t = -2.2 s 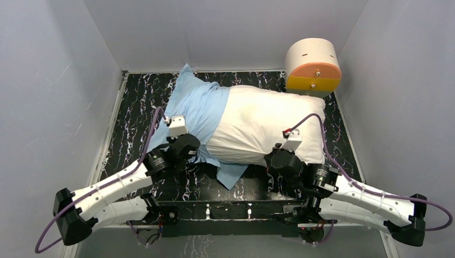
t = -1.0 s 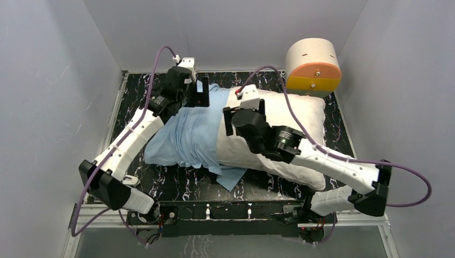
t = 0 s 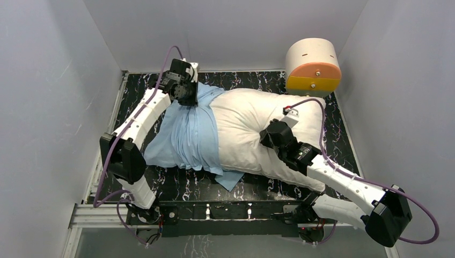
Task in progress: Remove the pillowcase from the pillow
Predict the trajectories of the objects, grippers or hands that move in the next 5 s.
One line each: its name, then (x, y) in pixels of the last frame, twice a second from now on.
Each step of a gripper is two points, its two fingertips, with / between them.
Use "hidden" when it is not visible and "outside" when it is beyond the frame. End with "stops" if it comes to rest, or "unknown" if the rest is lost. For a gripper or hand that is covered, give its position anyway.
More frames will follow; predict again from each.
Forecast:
light blue pillowcase: (188, 132) (187, 130) (189, 131) (194, 133) (199, 135) (200, 135) (200, 135) (194, 134) (187, 134) (190, 139) (191, 140)
robot's left gripper: (195, 105)/(196, 105) (172, 107)/(193, 104) (148, 127)/(170, 119) (176, 136)/(193, 129) (181, 140)/(196, 135) (161, 119)/(179, 110) (181, 123)/(186, 118) (164, 114)/(164, 114) (126, 114)/(127, 114) (113, 108)/(123, 101) (154, 138)/(164, 124)
robot's right gripper: (262, 133)/(262, 133) (258, 129)/(267, 132) (250, 127)/(265, 128) (250, 114)/(267, 113) (241, 108)/(258, 105) (244, 119)/(258, 119) stops

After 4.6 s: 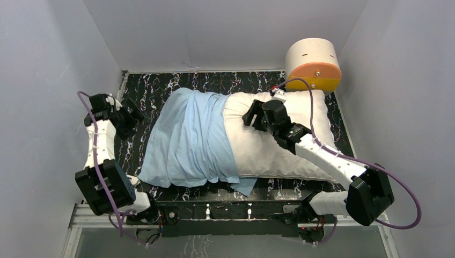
white pillow: (259, 135) (259, 135) (259, 135) (259, 135) (259, 135) (259, 135) (259, 135) (245, 131) (229, 128) stops
light blue pillowcase: (191, 140) (192, 140) (193, 139) (193, 138) (193, 138) (192, 137) (192, 137) (182, 135) (170, 133) stops
robot's left gripper: (136, 132)/(150, 119) (181, 140)/(184, 133) (149, 119)/(150, 118) (127, 126)/(148, 115) (159, 144)/(175, 133) (156, 173)/(168, 154) (171, 174)/(175, 164) (158, 157)/(158, 156) (144, 156)/(145, 155) (150, 155)/(151, 154) (151, 153)/(152, 152)
robot's right gripper: (244, 118)/(258, 121) (243, 118)/(257, 121) (247, 117)/(261, 122) (246, 118)/(261, 122) (248, 124)/(263, 126) (264, 147)/(277, 155) (260, 147)/(272, 155) (270, 141)/(285, 149) (275, 139)/(292, 147) (258, 153)/(270, 165) (262, 150)/(262, 150)

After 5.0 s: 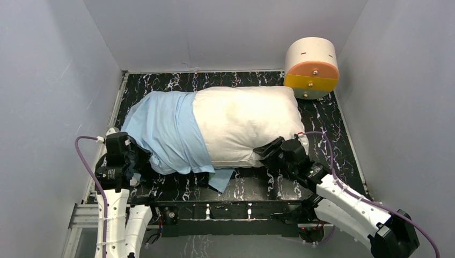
white pillow: (229, 128) (257, 129) (267, 129) (267, 130) (266, 133) stops
light blue pillowcase: (168, 134) (191, 133) (198, 133) (197, 134) (195, 136) (194, 136) (193, 137) stops
robot's left gripper: (150, 153)/(151, 152) (151, 154)/(151, 153) (149, 151)/(157, 143) (163, 143)/(177, 131) (160, 123)/(175, 112) (167, 93)/(180, 82) (177, 105)/(186, 90) (187, 101)/(195, 90) (181, 109)/(182, 108) (141, 92)/(142, 91) (185, 94)/(200, 88)
robot's right gripper: (255, 149)/(261, 158) (293, 148)/(293, 148) (306, 153)/(306, 153) (299, 145)/(307, 155) (262, 109)/(279, 111) (252, 107)/(271, 105) (252, 116)/(270, 115) (251, 115)/(269, 114) (253, 112)/(271, 114) stops

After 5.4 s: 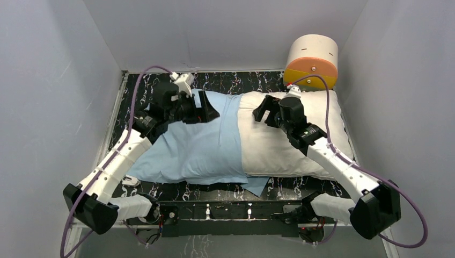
light blue pillowcase: (189, 139) (188, 139) (188, 138) (188, 138) (189, 136) (191, 134) (191, 133) (181, 134) stops
robot's left gripper: (203, 115)/(218, 114) (191, 145)/(207, 146) (210, 167)/(223, 172) (225, 172)/(246, 175) (233, 171)/(240, 171) (216, 170)/(217, 169) (248, 173)/(266, 176) (234, 165)/(235, 165) (201, 167)/(202, 166) (194, 159)/(216, 161) (196, 137)/(221, 141)
robot's right gripper: (254, 112)/(270, 116) (275, 138)/(290, 145) (279, 158)/(290, 170) (280, 155)/(289, 169) (286, 157)/(286, 157) (294, 155)/(294, 155) (291, 154)/(291, 154) (293, 154)/(293, 154) (293, 154)/(293, 154) (291, 147)/(298, 152) (260, 145)/(271, 145)

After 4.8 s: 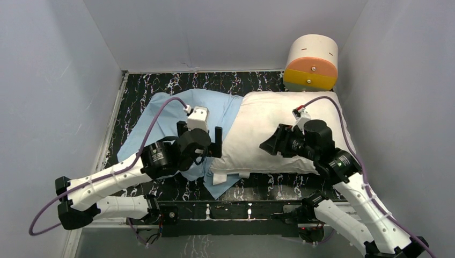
robot's left gripper: (197, 137)/(221, 141) (198, 142)/(212, 144) (196, 143)/(206, 144) (204, 148)/(220, 152) (204, 148)/(205, 148) (190, 151)/(191, 151) (189, 154)/(190, 154) (179, 159)/(195, 153) (188, 174)/(205, 169) (190, 171)/(195, 169) (190, 166)/(190, 166)
robot's right gripper: (260, 145)/(271, 145) (257, 135)/(269, 132) (238, 149)/(252, 139) (244, 148)/(247, 145) (247, 148)/(247, 148) (241, 152)/(244, 149) (211, 177)/(215, 159) (219, 154)/(219, 154) (219, 153)/(219, 153) stops

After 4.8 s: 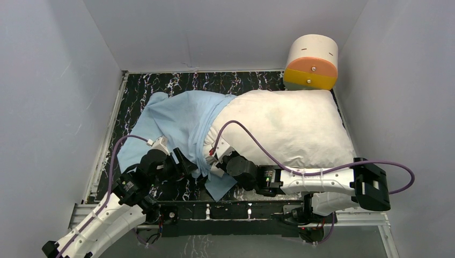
white pillow: (272, 133) (273, 133) (276, 135) (276, 139) (277, 140) (276, 140) (276, 141) (276, 141) (274, 141) (269, 140) (269, 139)
light blue pillowcase: (175, 137) (176, 136) (184, 139) (183, 145) (182, 146) (179, 147) (175, 148) (172, 148) (168, 149) stops
robot's left gripper: (186, 171)/(197, 166) (183, 165)/(184, 165) (162, 157)/(163, 156) (159, 141)/(182, 135) (192, 126)/(213, 126) (203, 126)/(204, 126) (173, 114)/(185, 109) (190, 114)/(199, 109) (182, 118)/(182, 117) stops
robot's right gripper: (221, 151)/(221, 151) (224, 151)/(224, 151) (235, 153)/(235, 153) (229, 173)/(232, 167) (232, 143)/(252, 132) (243, 142)/(243, 142) (253, 149)/(253, 149) (248, 146)/(249, 146) (245, 142)/(249, 142) (210, 188)/(212, 164) (212, 184)/(210, 172)

